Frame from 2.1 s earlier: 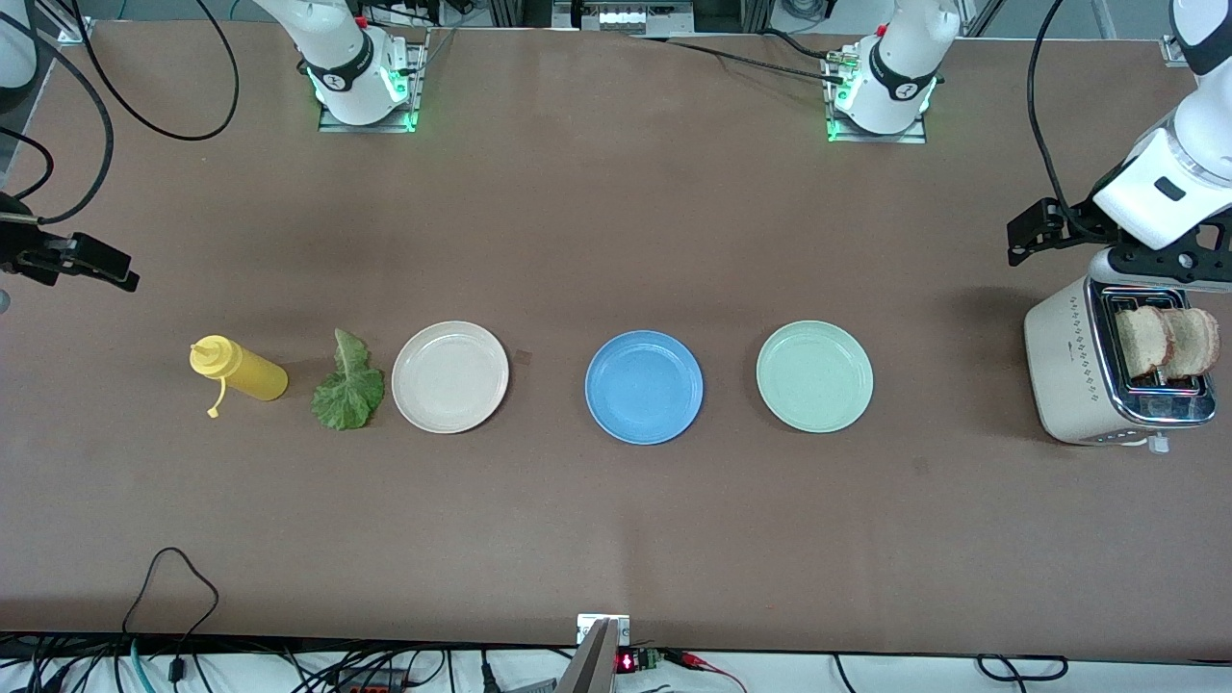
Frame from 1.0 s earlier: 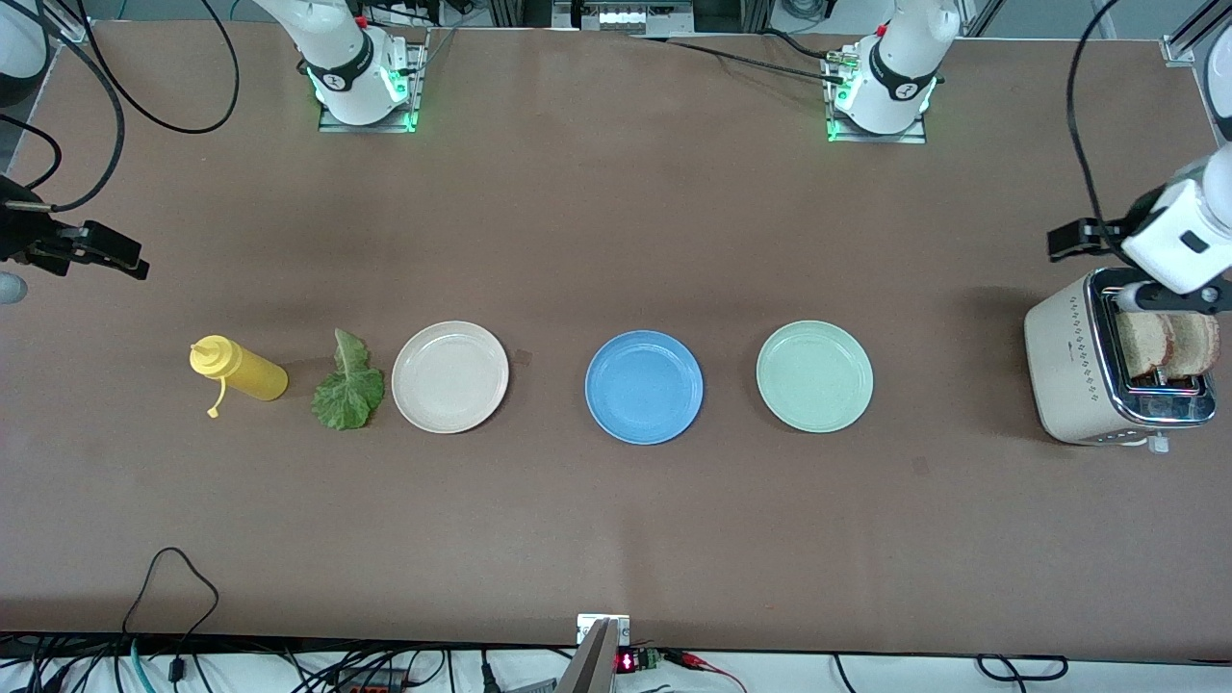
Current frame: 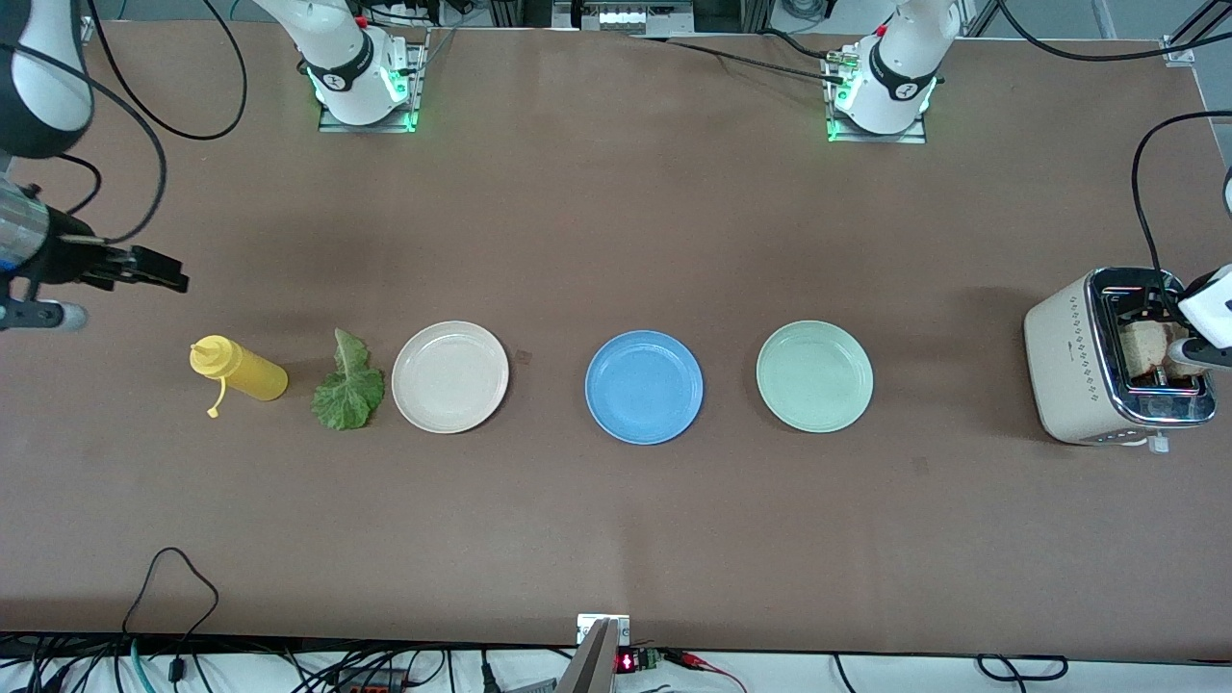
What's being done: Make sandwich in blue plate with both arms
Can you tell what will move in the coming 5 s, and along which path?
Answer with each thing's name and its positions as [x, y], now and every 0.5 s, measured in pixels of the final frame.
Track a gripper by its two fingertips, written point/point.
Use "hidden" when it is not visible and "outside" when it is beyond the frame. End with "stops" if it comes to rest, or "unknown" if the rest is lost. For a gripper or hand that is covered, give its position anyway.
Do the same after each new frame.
bread slice: [1142, 343] [1142, 343] [1143, 346] [1086, 339] [878, 322] [745, 347] [677, 352] [662, 363] [653, 376] [653, 387] [653, 387]
green lettuce leaf: [348, 387] [348, 387] [348, 387] [348, 387] [348, 387] [343, 392] [336, 401] [350, 400] [368, 397] [436, 381] [495, 369]
robot's left gripper: [1124, 319]/[1189, 330] [1132, 327]/[1163, 332] [1162, 337]/[1169, 338] [1109, 313]/[1115, 316] [897, 308]/[901, 311] [766, 343]/[768, 345] [694, 345]/[696, 347] [685, 350]/[687, 352] [672, 365]/[677, 369] [725, 360]/[752, 389] [868, 319]/[918, 352]
robot's right gripper: [117, 286]/[185, 287] [231, 334]/[293, 330] [275, 362]/[331, 356] [319, 361]/[370, 354] [322, 376]/[372, 369] [323, 383]/[366, 376] [334, 386]/[355, 382] [337, 394]/[342, 393] [355, 372]/[360, 369] [411, 361]/[415, 357] [468, 346]/[471, 341]

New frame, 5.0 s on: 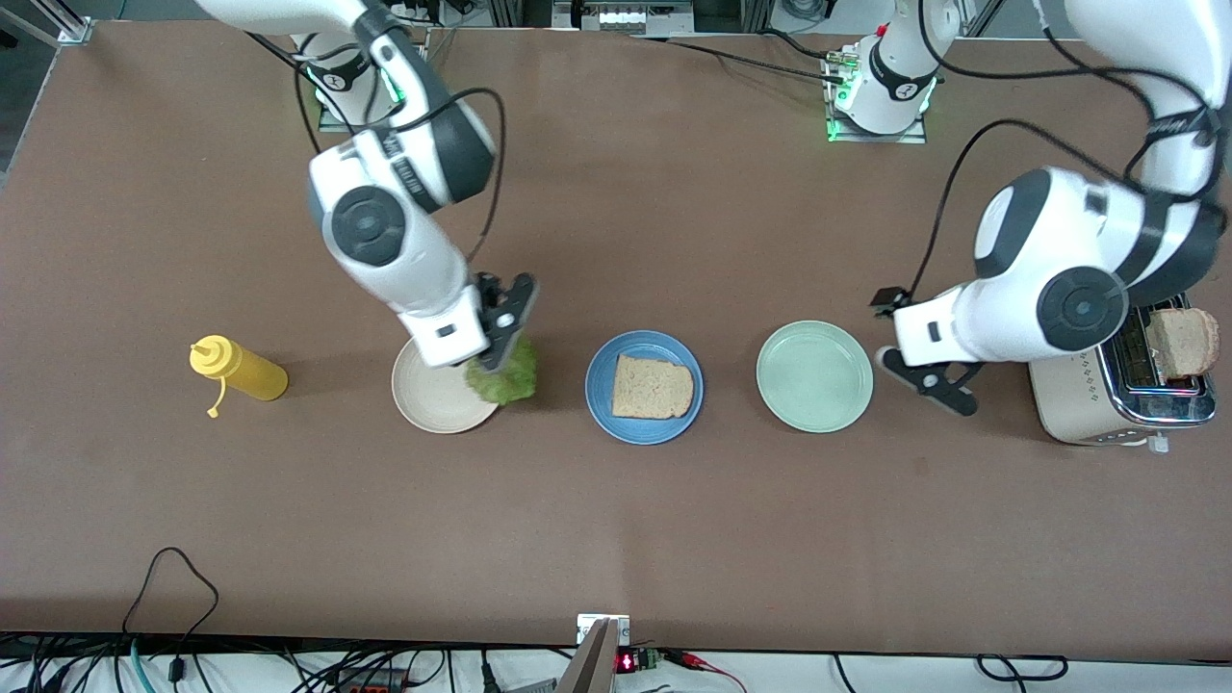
green lettuce leaf: [500, 368] [593, 379] [645, 381] [655, 384] [658, 387] [658, 394] [654, 391] stops
robot's left gripper: [880, 314]/[931, 346] [989, 276]/[1063, 303] [1019, 262]/[1097, 280] [1022, 262]/[1099, 273] [1025, 263]/[1102, 273] [1027, 263]/[1105, 274] [1029, 261]/[1108, 272] stops
robot's right gripper: [481, 343]/[484, 338] [598, 353]/[599, 348] [624, 362]/[625, 357] [636, 366]/[637, 362] [639, 374]/[639, 370] [638, 399]/[642, 365] [568, 423]/[592, 373] [358, 428]/[414, 384] [203, 383]/[270, 347] [150, 377]/[209, 331] [116, 373]/[151, 318]

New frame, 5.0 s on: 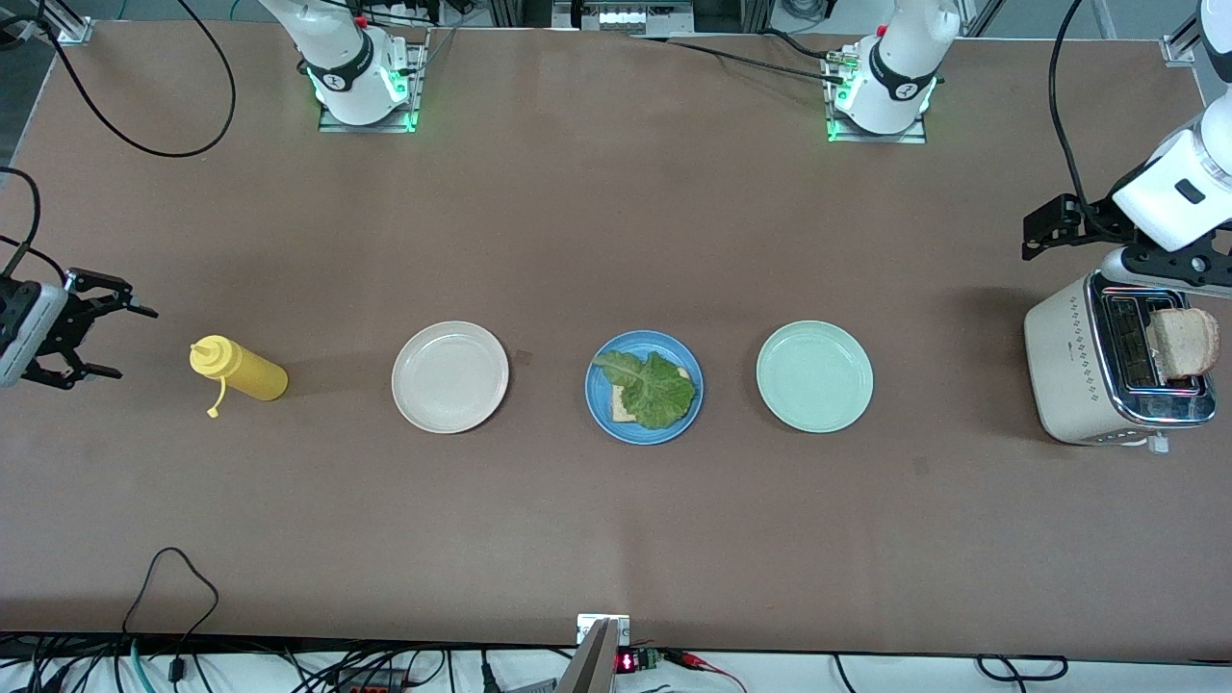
yellow mustard bottle: [241, 368] [241, 368] [241, 368] [241, 368] [240, 368] [234, 375] [228, 383] [241, 388] [337, 386] [433, 383] [503, 384]
robot's right gripper: [121, 372]/[154, 317] [168, 374]/[191, 319] [190, 386]/[214, 334] [206, 392]/[230, 342] [229, 392]/[251, 342] [244, 396]/[266, 348] [247, 399]/[262, 368] [259, 423]/[269, 394] [369, 424]/[375, 398] [482, 396]/[483, 372] [507, 404]/[505, 381]

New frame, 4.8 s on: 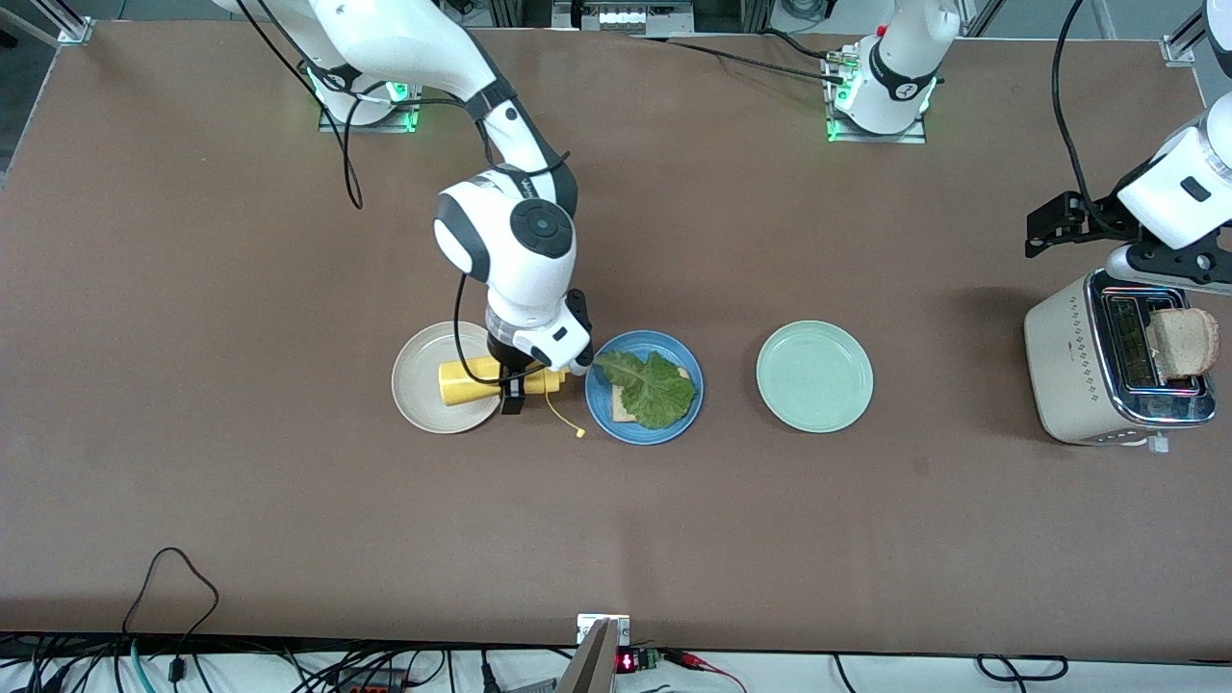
bread slice: [1182, 343] [1182, 343] [1182, 343] [1182, 343] [1182, 343] [1182, 343] [1182, 343] [1182, 343] [1182, 343] [1182, 325] [1054, 286]
yellow mustard bottle: [497, 381] [516, 389] [543, 397] [546, 399] [486, 412] [333, 416] [235, 398] [224, 363] [224, 348] stops
robot's left gripper: [1030, 250]/[1108, 261] [1035, 250]/[1113, 259] [1044, 250]/[1121, 258] [1059, 251]/[1135, 256] [1059, 250]/[1135, 256] [1066, 248]/[1143, 252] [1167, 278]/outside [1180, 313]/outside [1182, 332]/[1212, 337] [1220, 325]/[1230, 327] [1114, 261]/[1123, 267]
robot's right gripper: [503, 402]/[502, 379] [519, 412]/[516, 390] [542, 421]/[540, 400] [545, 424]/[542, 404] [486, 438]/[495, 413] [324, 443]/[339, 415] [230, 426]/[245, 400] [252, 380]/[264, 357] [239, 369]/[252, 347] stops

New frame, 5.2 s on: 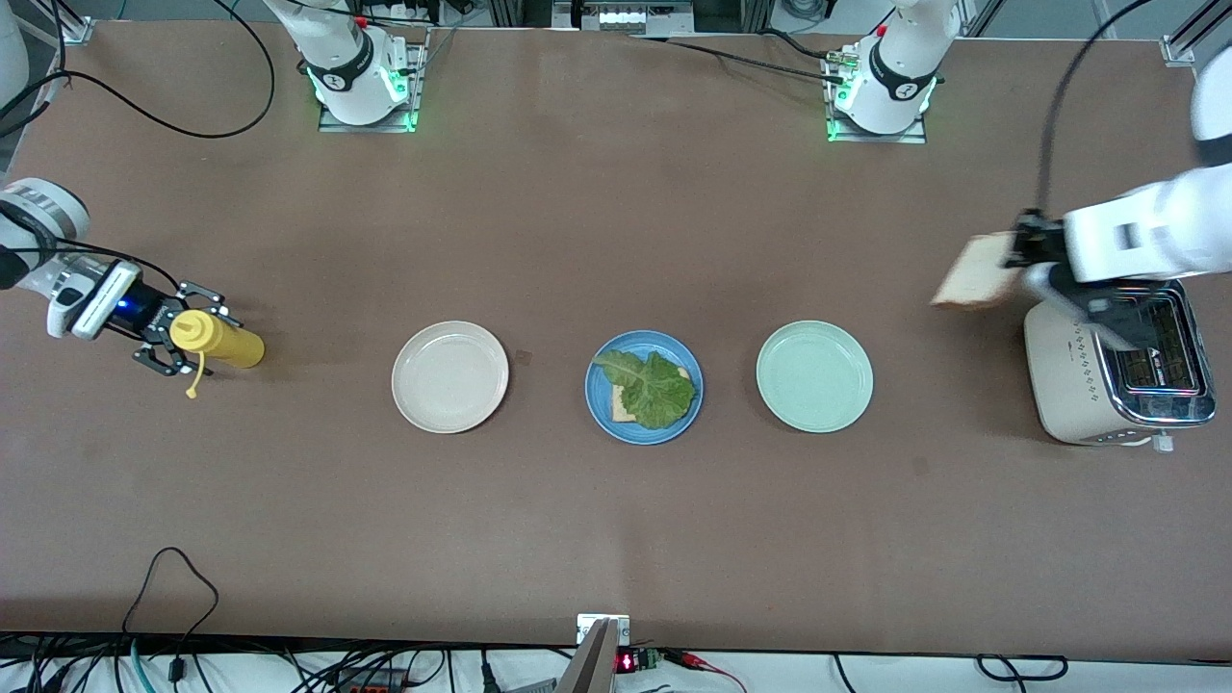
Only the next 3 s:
bread slice: [978, 270] [745, 275] [706, 311] [668, 346] [647, 367] stops
robot's left gripper: [1009, 262]/[1017, 268] [776, 277]/[782, 281] [687, 334]/[689, 336] [675, 361]/[677, 363] [686, 377]/[697, 388] [770, 350]/[796, 381] [902, 313]/[950, 344]
robot's right gripper: [214, 372]/[241, 329] [176, 346]/[202, 299] [100, 325]/[128, 272] [132, 352]/[174, 300] [172, 354]/[234, 325] [167, 320]/[235, 319] [11, 278]/[84, 290]

